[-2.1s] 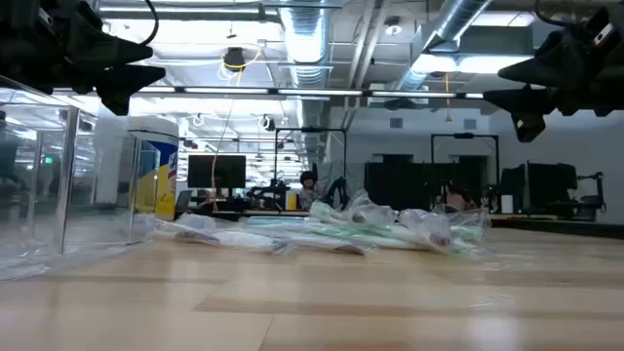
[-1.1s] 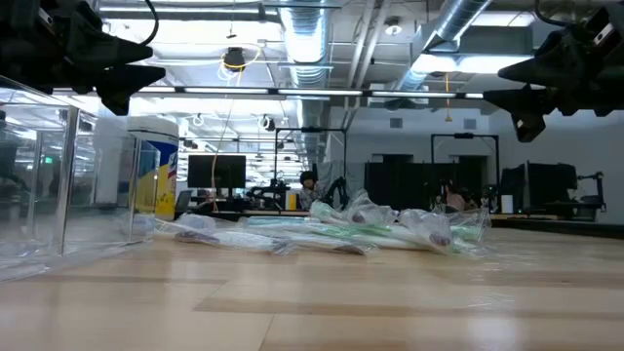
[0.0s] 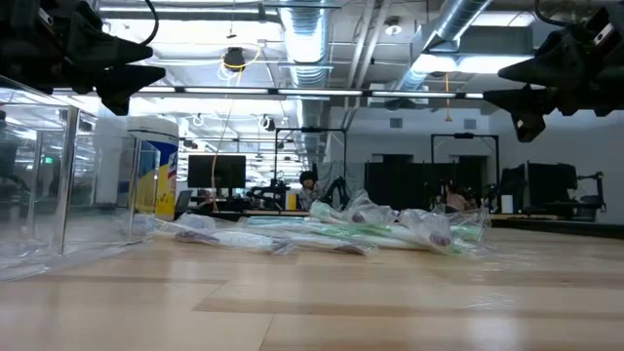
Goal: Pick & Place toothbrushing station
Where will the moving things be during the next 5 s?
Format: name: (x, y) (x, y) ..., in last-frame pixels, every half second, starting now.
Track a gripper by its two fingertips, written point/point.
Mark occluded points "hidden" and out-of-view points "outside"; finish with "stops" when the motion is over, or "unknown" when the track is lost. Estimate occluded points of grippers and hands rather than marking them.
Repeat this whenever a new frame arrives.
robot's left gripper: (165, 73)/(153, 55) (165, 73)/(153, 55) (165, 73)/(153, 55) (165, 73)/(153, 55) (166, 73)/(154, 57) (167, 72)/(157, 59) (166, 51)/(156, 35) (159, 18)/outside (177, 43)/(171, 17) outside outside
robot's right gripper: (496, 77)/(483, 97) (496, 77)/(483, 97) (496, 77)/(483, 97) (496, 77)/(483, 97) (496, 77)/(483, 97) (496, 77)/(483, 97) (496, 68)/(482, 88) outside/(498, 15) outside/(508, 8) (511, 35)/(506, 57) outside/(516, 15)

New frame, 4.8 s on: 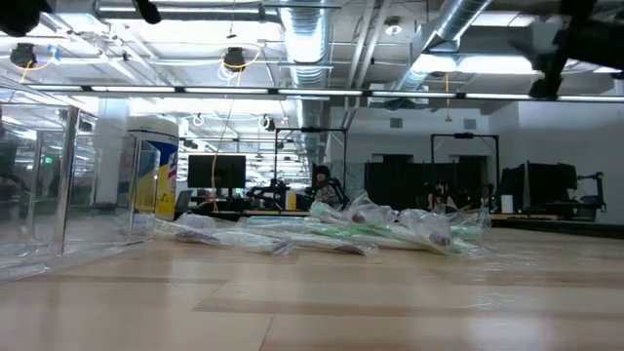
teal mouthwash bottle: (283, 224) (283, 224) (283, 224) (283, 224) (283, 224) (282, 223) (280, 217) (272, 222) (255, 224) (268, 202) (318, 118)
wrapped purple toothbrush: (408, 225) (408, 225) (408, 225) (408, 225) (409, 221) (406, 208) (374, 218) (369, 219) stops
robot's left gripper: outside outside (280, 71)/(273, 63) (312, 152)/(302, 152) (322, 196)/(315, 195) (314, 235)/(308, 235) (305, 231)/(303, 230) (302, 232)/(297, 229) (285, 231)/(277, 228) (285, 234)/(284, 233) (329, 47)/(333, 41)
robot's right gripper: (519, 12)/(509, 36) outside outside outside outside outside outside outside outside stops

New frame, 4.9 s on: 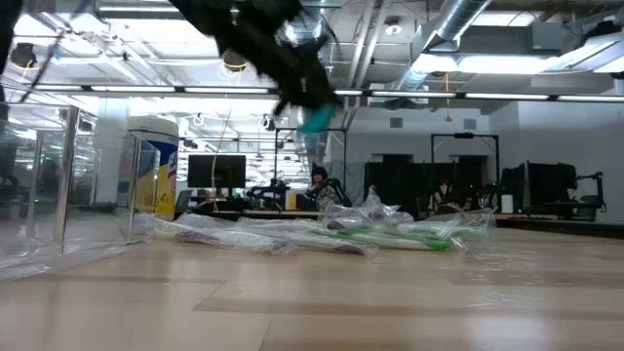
teal mouthwash bottle: (318, 118) hidden hidden hidden (66, 66) (56, 137) (47, 171) (45, 175) stops
robot's left gripper: (338, 109)/(342, 104) outside outside outside (121, 30)/(121, 15) (115, 59)/(113, 28) outside outside (222, 109)/(218, 104) (191, 156)/(170, 156) (218, 170)/(197, 172)

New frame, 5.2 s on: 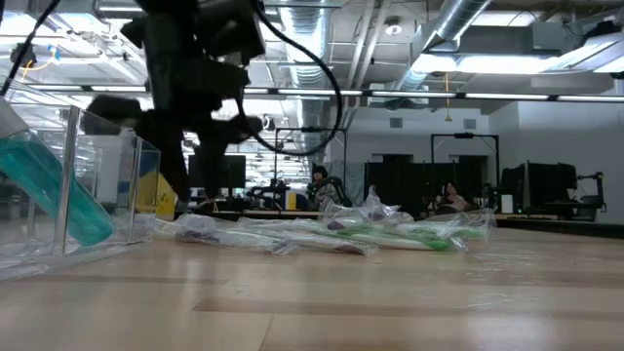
teal mouthwash bottle: (45, 175) (38, 177) (35, 177) (35, 177) (35, 177) (35, 177) (35, 177) (35, 177) (33, 178) (29, 178) (25, 178)
teal mouthwash bottle: (190, 223) (189, 224) (193, 219) (228, 126) (259, 0) hidden hidden (96, 37) (97, 71) (94, 90) (91, 109)
clear acrylic organizer: (70, 179) (65, 179) (62, 178) (62, 178) (62, 178) (62, 178) (62, 178) (62, 178) (61, 178) stops
robot's left gripper: (213, 201)/(191, 203) (220, 224)/(197, 227) (219, 234)/(203, 236) (290, 128)/(290, 125) outside outside outside (137, 33)/(138, 16) (137, 43)/(136, 25) (134, 61)/(132, 43) (144, 87)/(141, 22)

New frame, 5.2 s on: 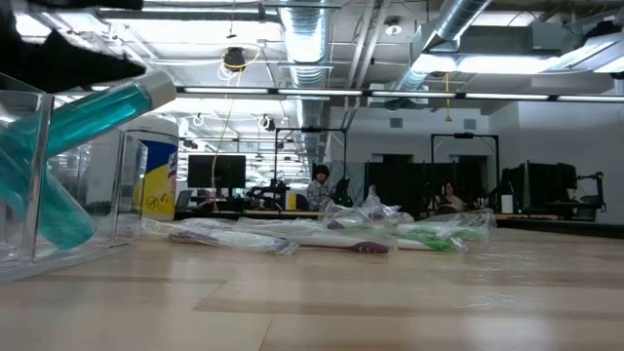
teal mouthwash bottle: (90, 116) (90, 116) (90, 116) (90, 116) (90, 116) (90, 116) (97, 107) (69, 106) (47, 109) stops
robot's left gripper: (146, 66)/(142, 4) (220, 71)/(221, 50) (254, 59)/(254, 58) (206, 29)/(206, 29) (201, 109)/(201, 109) (195, 116)/(195, 116) (203, 106)/(203, 106) (119, 65)/(119, 65) (163, 63)/(163, 63) (202, 87)/(202, 87) (171, 137)/(167, 128)

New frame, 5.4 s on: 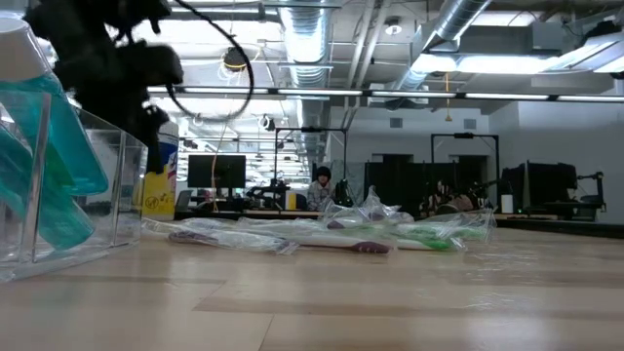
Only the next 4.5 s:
wrapped purple toothbrush: (190, 231) (196, 231) (197, 230) (201, 231) (195, 189) (153, 98) (108, 57) (69, 51) (35, 58) (41, 76)
wrapped maroon toothbrush: (233, 241) (247, 242) (253, 241) (266, 236) (281, 233) (288, 230) stops
wrapped purple toothbrush: (369, 219) (369, 219) (369, 219) (368, 219) (360, 218) (351, 218) stops
robot's left gripper: (162, 173)/(148, 171) (153, 222)/(127, 225) (144, 221)/(119, 218) (126, 262)/(110, 259) (136, 212)/(135, 212) (72, 87)/(72, 87) (48, 22)/(48, 22) outside outside outside

